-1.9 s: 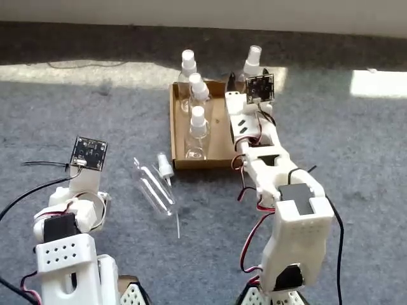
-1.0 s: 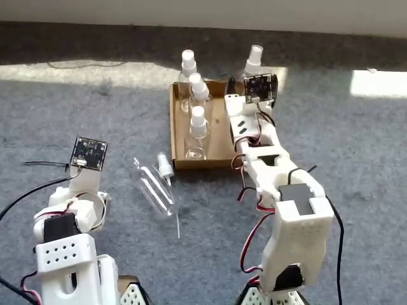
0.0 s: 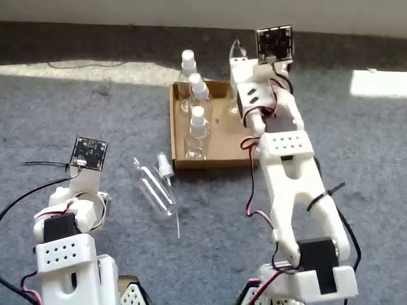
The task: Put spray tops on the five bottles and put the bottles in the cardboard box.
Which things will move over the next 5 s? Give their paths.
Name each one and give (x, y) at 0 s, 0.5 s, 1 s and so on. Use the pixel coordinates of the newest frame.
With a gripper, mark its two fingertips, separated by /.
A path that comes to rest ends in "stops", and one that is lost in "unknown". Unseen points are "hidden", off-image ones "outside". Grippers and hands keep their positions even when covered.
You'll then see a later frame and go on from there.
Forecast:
clear plastic bottle: (155, 188) (155, 188) (155, 188) hidden hidden hidden (140, 208) (203, 172) (320, 157) (321, 180) (321, 194)
white spray top with tube: (169, 184) (169, 184) (169, 184) (169, 184) (169, 184) (166, 185) (161, 187) stops
left gripper: (86, 198)/(109, 198) (70, 196)/(93, 194) (46, 193)/(70, 188) outside outside outside outside outside (54, 173)/(83, 168) (92, 168)/(120, 168) (119, 169)/(146, 172)
right gripper: (237, 41)/(283, 41) (211, 116)/(253, 105) (155, 184)/(187, 161) (141, 194)/(169, 172) (141, 198)/(165, 179) (137, 202)/(158, 186) (129, 207)/(147, 192) (189, 170)/(211, 157) (308, 154)/(333, 154) (309, 175)/(332, 177) (310, 189)/(331, 191)

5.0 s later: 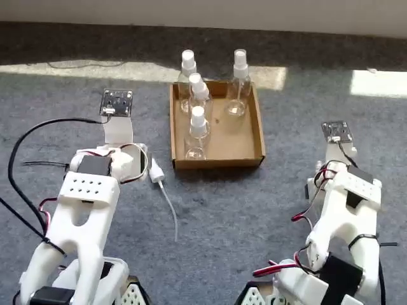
clear plastic bottle: (321, 194) hidden hidden hidden hidden hidden hidden hidden (287, 155) (276, 157) (248, 155)
white spray top with tube: (161, 187) (161, 187) (161, 187) (161, 187) (161, 187) (161, 187) (161, 187) (162, 188) (159, 191) (145, 183) (121, 133)
left gripper: (119, 169)/(146, 172) (120, 170)/(148, 173) (122, 171)/(150, 174) (123, 172)/(151, 174) (123, 173)/(151, 175) (124, 175)/(152, 177) (128, 176)/(155, 178) (136, 176)/(160, 178) (146, 174)/(164, 177) (141, 162)/(153, 164) (112, 104)/(130, 105)
right gripper: (310, 189)/(331, 191) (309, 187)/(331, 189) (309, 184)/(330, 187) (309, 185)/(330, 189) (309, 189)/(330, 193) (306, 187)/(328, 190) (294, 168)/(319, 166) (280, 152)/(307, 147) (266, 149)/(296, 143) (253, 150)/(285, 140) (223, 148)/(256, 134)

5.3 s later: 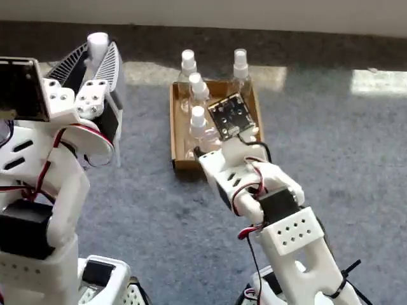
clear plastic bottle: (221, 157) (218, 164) (214, 171) (212, 176) (211, 178) (216, 178) (221, 178) (221, 178) (221, 178) (238, 166) (258, 150)
white spray top with tube: (103, 79) (153, 83) (202, 87) (221, 88) (222, 91) (223, 121) (223, 146) (220, 154) (219, 156) (236, 143) (256, 126)
left gripper: (88, 44)/(113, 42) (144, 49)/(168, 50) (199, 54)/(223, 58) (220, 54)/(244, 60) (221, 57)/(245, 63) (222, 91)/(244, 97) (222, 119)/(242, 126) (209, 116)/(241, 131) (192, 103)/(227, 119) (154, 102)/(190, 112) (112, 104)/(149, 108)
right gripper: (197, 149)/(229, 133) (193, 158)/(224, 140) (189, 167)/(218, 147) (186, 171)/(215, 151) (184, 173)/(214, 152) (192, 169)/(222, 151) (198, 165)/(229, 149) (198, 165)/(229, 149) (198, 164)/(229, 149) (216, 149)/(247, 137) (238, 131)/(269, 122)

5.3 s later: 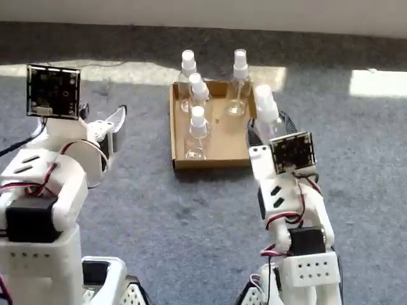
clear plastic bottle: (271, 141) (262, 126) (253, 111) (245, 121) (242, 126) (242, 126) (243, 125) (244, 124) (244, 124) (239, 127) (235, 130)
white spray top with tube: (268, 116) (263, 101) (258, 85) (249, 98) (245, 105) (246, 104) (248, 103) (250, 101) stops
left gripper: (86, 105)/(124, 106) (85, 127)/(119, 126) (84, 149)/(114, 147) stops
right gripper: (251, 120)/(282, 112) (246, 104)/(275, 100) (240, 88)/(268, 88) (233, 102)/(260, 100) (229, 108)/(257, 106) (230, 108)/(258, 106) (231, 107)/(260, 105) (232, 106)/(262, 104) (232, 105)/(262, 102) (232, 105)/(268, 100) (236, 106)/(279, 102)

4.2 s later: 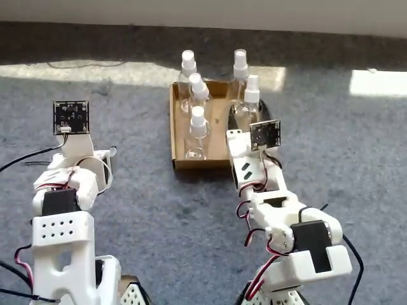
clear plastic bottle: (244, 124) (236, 129) stops
white spray top with tube: (249, 100) (251, 99) (253, 99) (255, 101) (258, 102) stops
right gripper: (232, 105)/(262, 101) (233, 105)/(273, 100) (240, 107)/(283, 104) (250, 109)/(292, 108) (259, 112)/(302, 113) (244, 115)/(281, 114) (233, 117)/(266, 114) (229, 118)/(263, 114) (229, 119)/(262, 115) (230, 119)/(262, 121) (232, 118)/(260, 121)

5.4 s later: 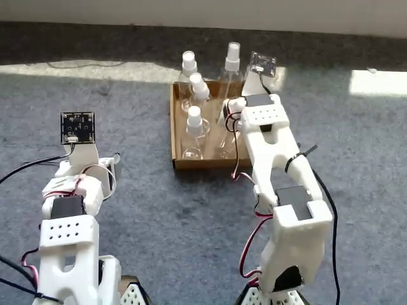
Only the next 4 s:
clear plastic bottle: (238, 130) (241, 128) (262, 125) (295, 140) (301, 146) (306, 150) (305, 149) (299, 147) (299, 145)
white spray top with tube: (260, 98) (260, 98) hidden (288, 100) (289, 102) (289, 103) (288, 102) hidden hidden
right gripper: (233, 116)/(258, 122) (239, 114)/(261, 121) (260, 108)/(281, 115) (284, 125)/(306, 126) (284, 139)/(310, 137) (285, 137)/(313, 133) (284, 113)/(312, 108) (279, 104)/(303, 101) (281, 101)/(300, 98)

